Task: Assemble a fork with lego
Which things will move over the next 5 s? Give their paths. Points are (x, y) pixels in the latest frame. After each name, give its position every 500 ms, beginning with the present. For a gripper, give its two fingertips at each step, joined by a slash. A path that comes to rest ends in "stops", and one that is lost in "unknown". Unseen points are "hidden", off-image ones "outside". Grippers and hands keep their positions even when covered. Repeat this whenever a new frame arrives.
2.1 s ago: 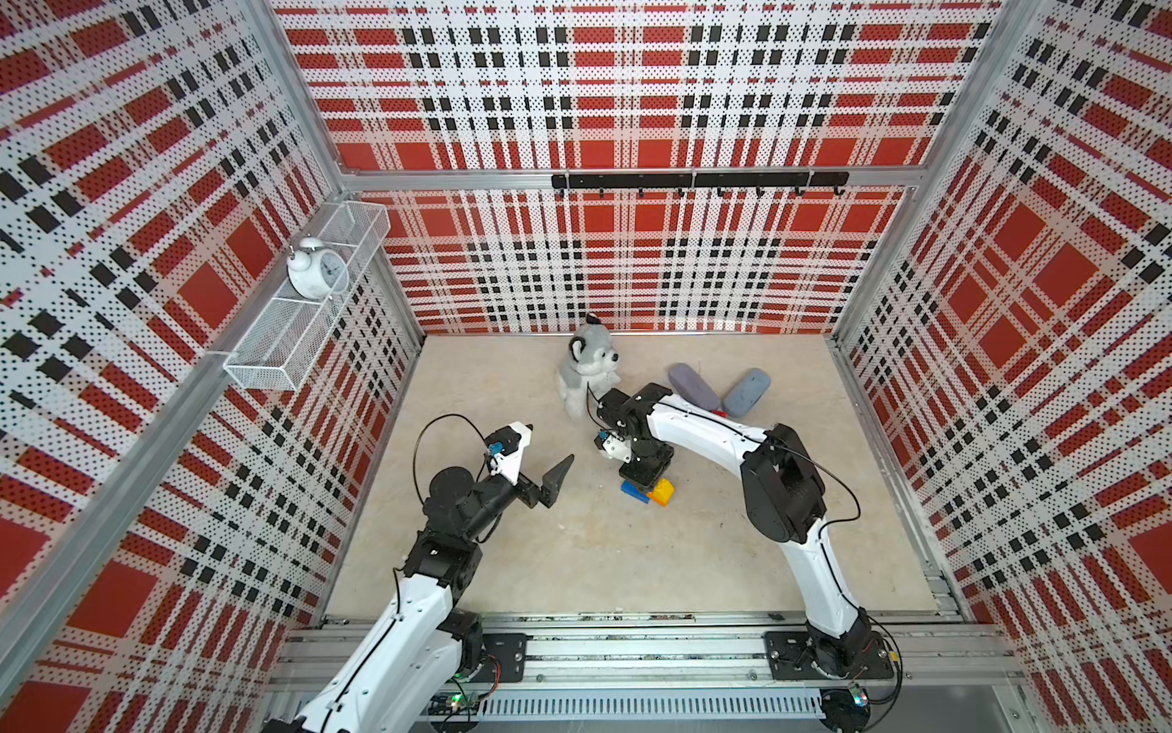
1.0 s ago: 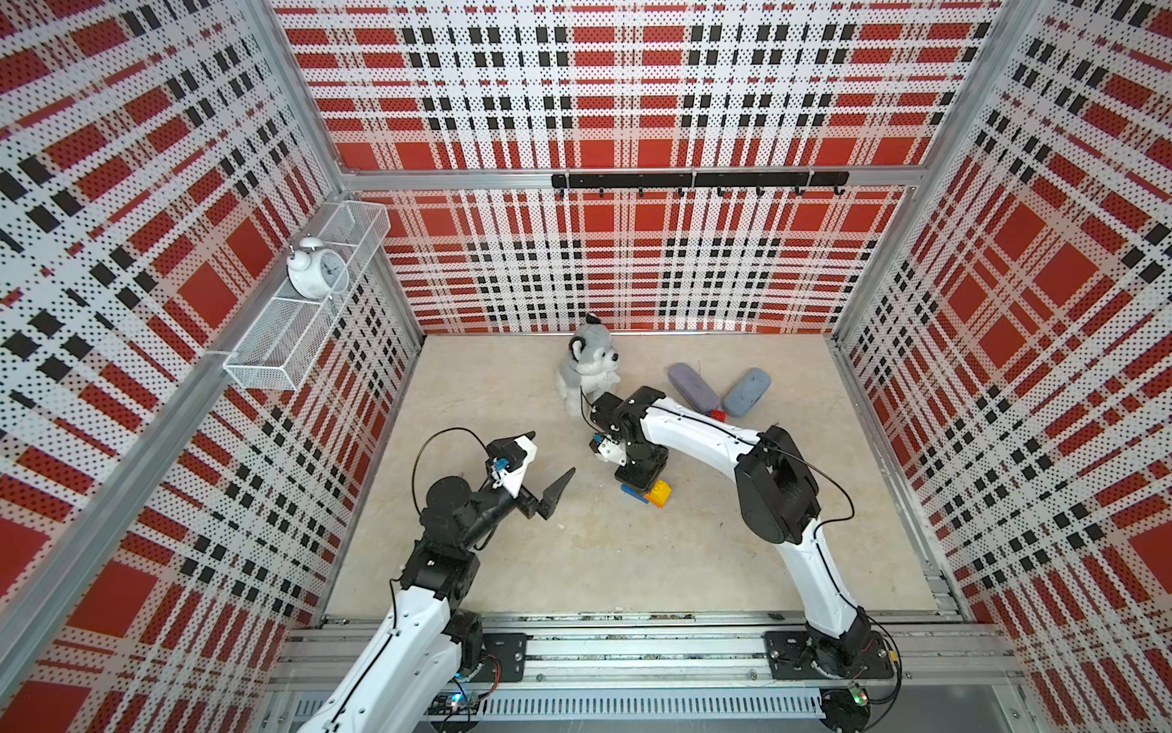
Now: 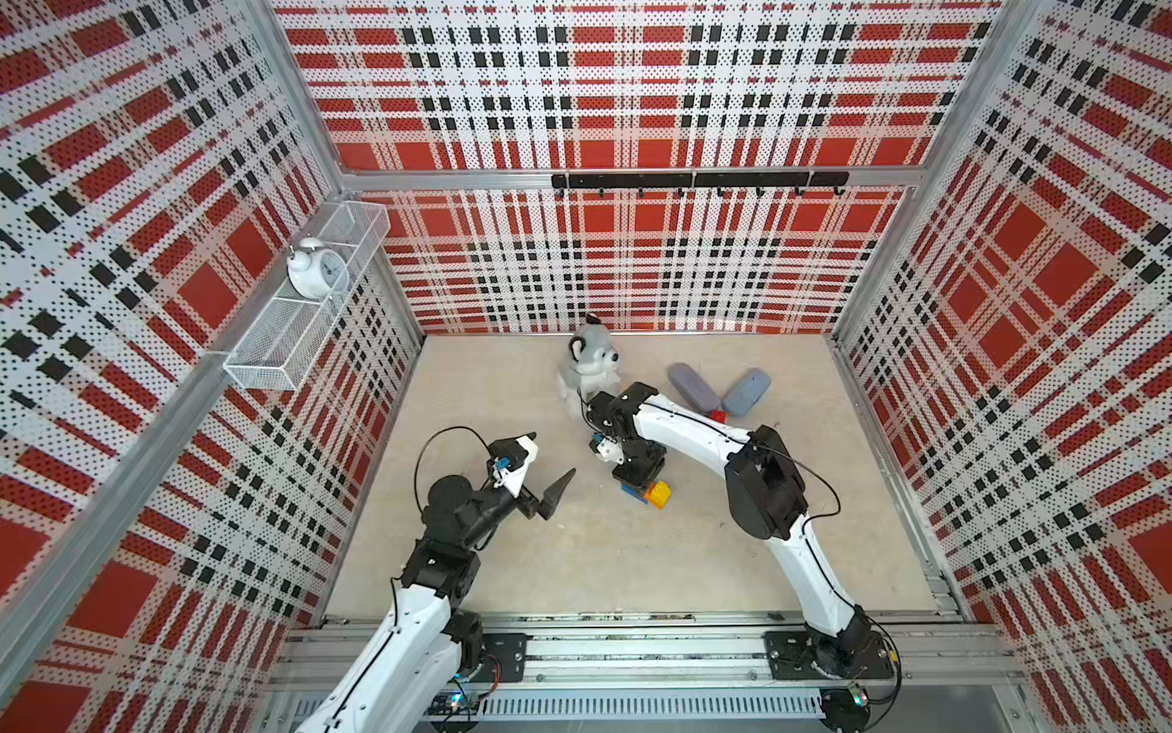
robot's left gripper: (534, 435)/(573, 470) (536, 436)/(573, 471) (536, 437)/(574, 472) (538, 439)/(575, 473) (539, 439)/(575, 474) (539, 440)/(575, 474) (539, 440)/(575, 474) (537, 439)/(574, 472) (533, 404)/(574, 428) (541, 406)/(582, 430) (545, 407)/(585, 433)
robot's right gripper: (641, 493)/(649, 482) (644, 487)/(653, 476) (643, 486)/(653, 475) (644, 482)/(654, 471) (645, 486)/(655, 476) (646, 485)/(655, 474) (651, 498)/(659, 486) (645, 478)/(663, 454) (680, 435)/(698, 418) (681, 427)/(697, 410) (678, 422)/(689, 409)

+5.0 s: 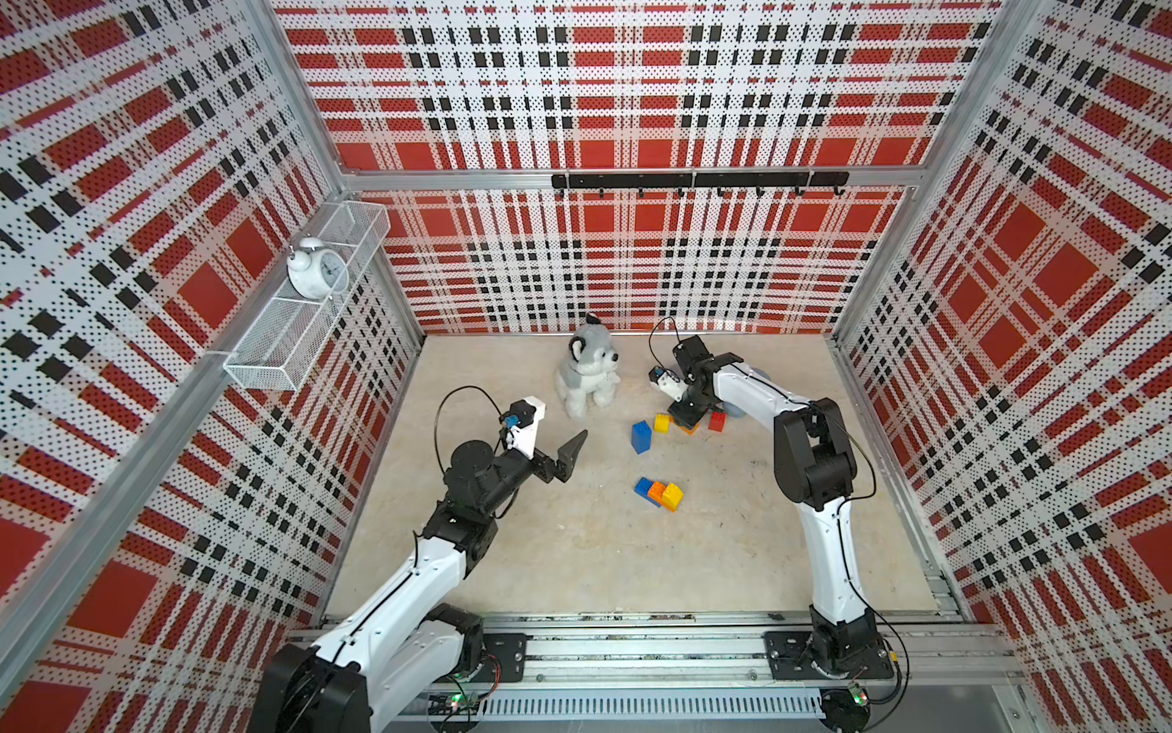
long orange lego brick: (685, 425) hidden (663, 416) hidden hidden (615, 495) stops
robot's left gripper: (545, 407)/(586, 433) (547, 407)/(588, 434) (515, 404)/(557, 417) (474, 423)/(512, 416) (473, 427)/(512, 422) (474, 428)/(514, 423) stops
robot's right gripper: (678, 422)/(689, 410) (685, 429)/(693, 421) (697, 418)/(707, 409) (614, 493)/(623, 481) (612, 506)/(627, 484) (673, 413)/(693, 402) (656, 421)/(678, 420) (655, 421)/(671, 421) (684, 444)/(698, 441) (693, 477)/(708, 472) (698, 485)/(722, 478)

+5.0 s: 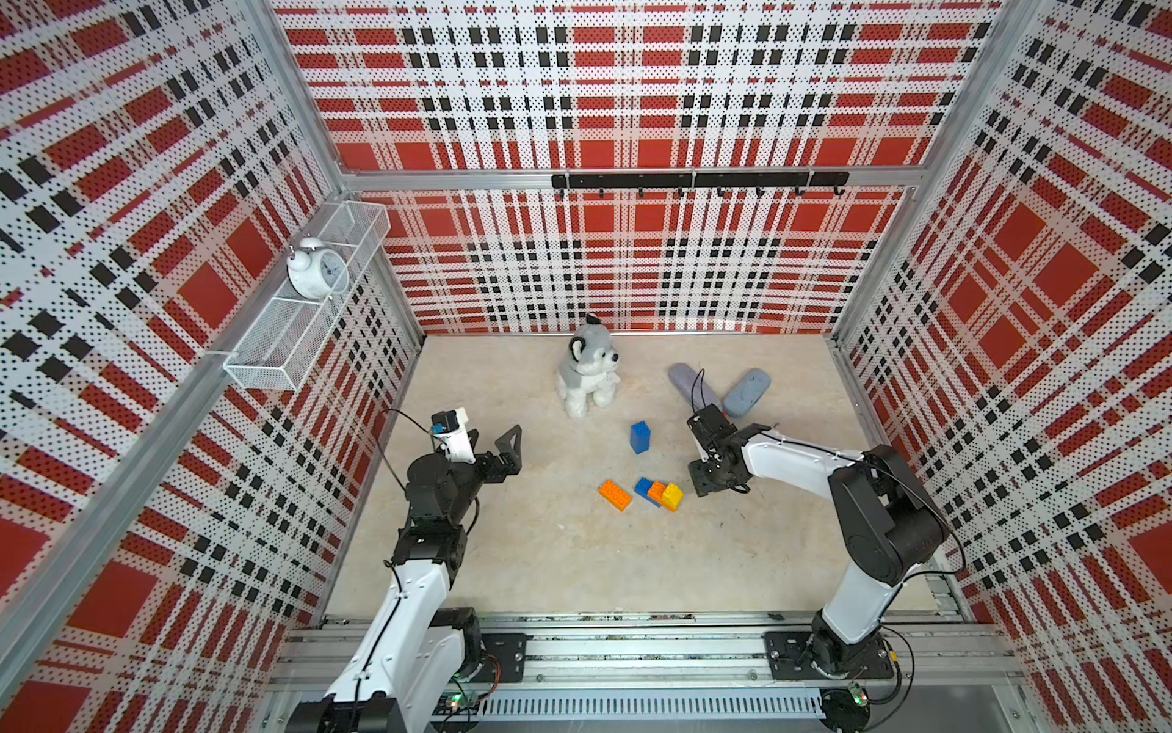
robot's left gripper: (477, 432)/(519, 429) (478, 432)/(520, 430) (478, 432)/(520, 430) (478, 432)/(520, 430) (501, 431)/(542, 440) (524, 434)/(563, 454) (525, 434)/(564, 456) (554, 459)/(583, 500) (557, 477)/(581, 525) stops
robot's right gripper: (698, 485)/(722, 478) (718, 480)/(743, 474) (722, 465)/(747, 461) (709, 446)/(734, 443) (685, 448)/(712, 448) (689, 455)/(709, 455) (691, 452)/(705, 451) (635, 434)/(648, 426) (608, 480)/(618, 470) (604, 492)/(613, 480) (606, 492)/(615, 480)

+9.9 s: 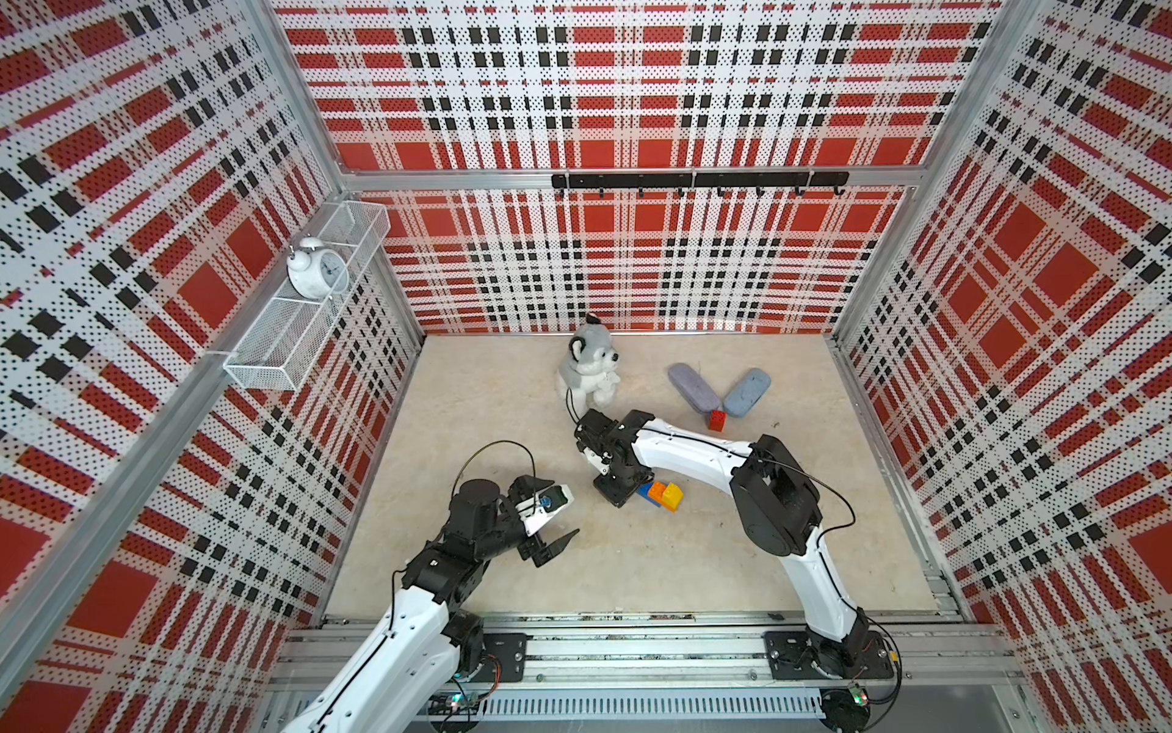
robot's left gripper: (553, 484)/(577, 531) (554, 484)/(577, 531) (553, 483)/(576, 530) (553, 481)/(577, 528) (554, 481)/(577, 529) (554, 480)/(577, 527) (554, 480)/(577, 528) (555, 474)/(578, 521) (552, 447)/(585, 490) (562, 446)/(594, 487) (562, 447)/(594, 488)
robot's right gripper: (613, 501)/(626, 488) (613, 500)/(624, 489) (617, 498)/(627, 487) (640, 487)/(648, 475) (644, 489)/(652, 477) (647, 489)/(655, 477) (651, 495)/(658, 483) (649, 494)/(663, 471) (703, 410)/(734, 397) (707, 415)/(735, 416) (709, 419)/(730, 421)

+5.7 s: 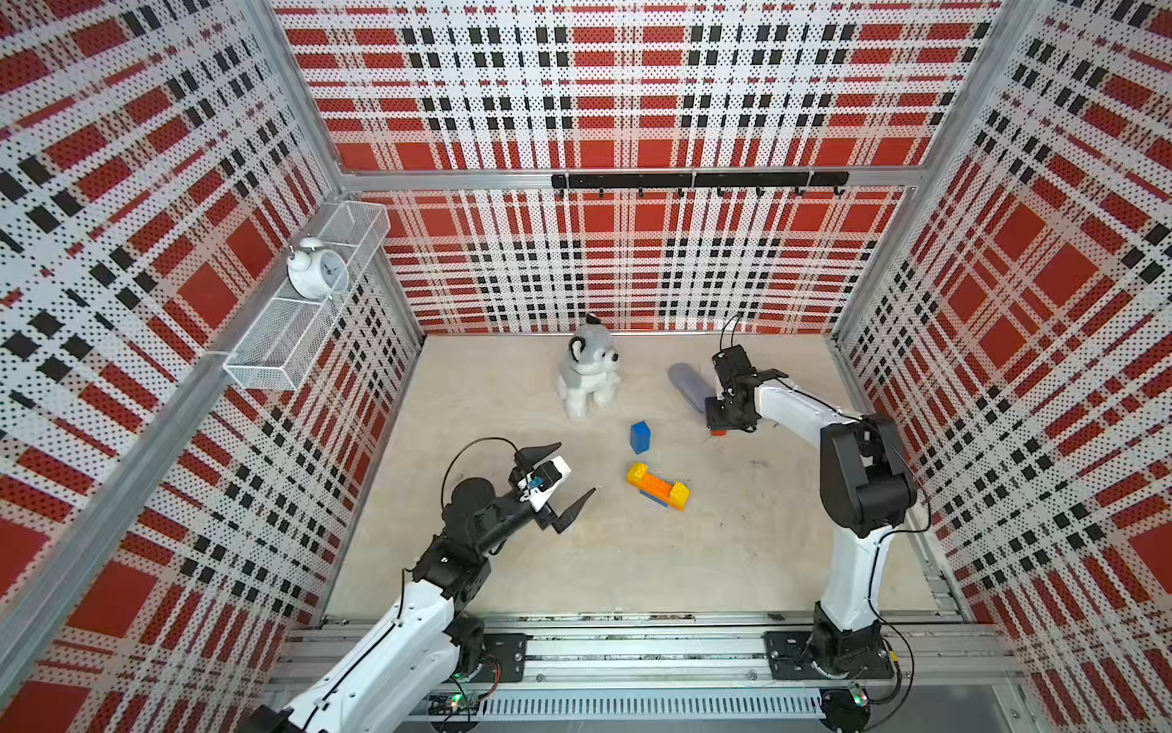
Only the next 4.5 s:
small red lego brick: (718, 427) (698, 445) (678, 462) (657, 480) (657, 480) hidden hidden (650, 480) hidden hidden
robot's left gripper: (561, 446)/(593, 489) (569, 464)/(597, 511) (576, 470)/(602, 519) (581, 475)/(605, 525) (580, 478)/(604, 527) (579, 477)/(602, 526) stops
robot's right gripper: (712, 421)/(726, 420) (673, 445)/(684, 436) (653, 477)/(662, 466) (652, 484)/(661, 472) (652, 485)/(660, 473) (650, 488)/(660, 476) (650, 492)/(659, 480) (653, 493)/(671, 471) (642, 493)/(661, 472) (644, 496)/(656, 483)

